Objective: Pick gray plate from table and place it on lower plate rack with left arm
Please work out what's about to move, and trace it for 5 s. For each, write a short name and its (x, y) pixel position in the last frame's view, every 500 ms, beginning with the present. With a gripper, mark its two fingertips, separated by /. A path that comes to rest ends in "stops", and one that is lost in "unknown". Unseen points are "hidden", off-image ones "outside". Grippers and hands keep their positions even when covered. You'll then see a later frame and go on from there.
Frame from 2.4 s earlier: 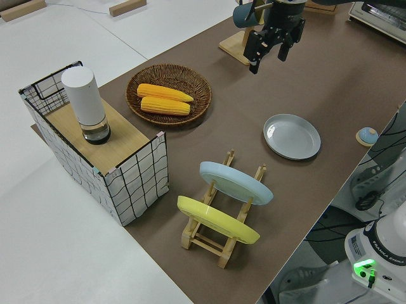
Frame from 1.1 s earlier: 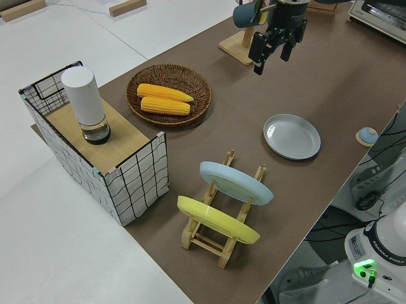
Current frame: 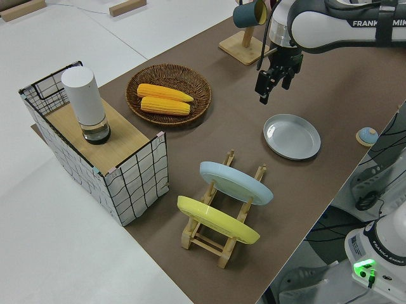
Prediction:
gray plate: (292, 137) (292, 137) (292, 137) (292, 137) (292, 136) (292, 136) (293, 131) (294, 119) (294, 107) (300, 79) (295, 88)
black robot gripper: (263, 103)/(285, 89) (265, 123)/(286, 108) (267, 139)/(287, 124) (268, 148)/(288, 133) (270, 149)/(283, 139) (272, 150)/(279, 144) (274, 145)/(277, 142) (275, 130)/(278, 127) (277, 115)/(280, 112) (281, 88)/(284, 85) (278, 92)/(281, 89)

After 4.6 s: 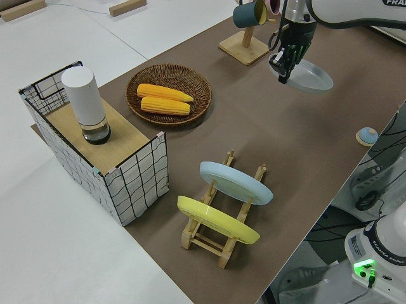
gray plate: (301, 73) (294, 92) (286, 111) (279, 129) (269, 141) (262, 149) (258, 151) (256, 154) (254, 154) (252, 155) (250, 155)
black robot gripper: (282, 83)/(285, 79) (277, 95)/(280, 91) (272, 106)/(275, 104) (267, 118)/(270, 116) (261, 129)/(263, 127) (257, 135)/(258, 133) (255, 138)/(255, 136) (254, 139)/(255, 138) (256, 122)/(257, 124) (259, 106)/(260, 110) (263, 87)/(266, 92)

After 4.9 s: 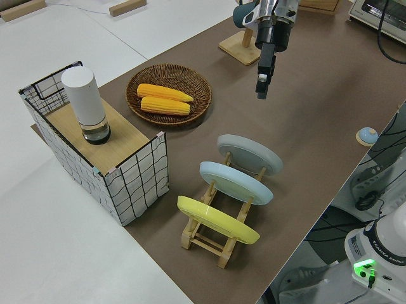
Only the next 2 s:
black robot gripper: (261, 91)/(262, 98) (279, 56)/(289, 52) (283, 38)/(300, 30) (284, 23)/(308, 15) (285, 15)/(312, 5)

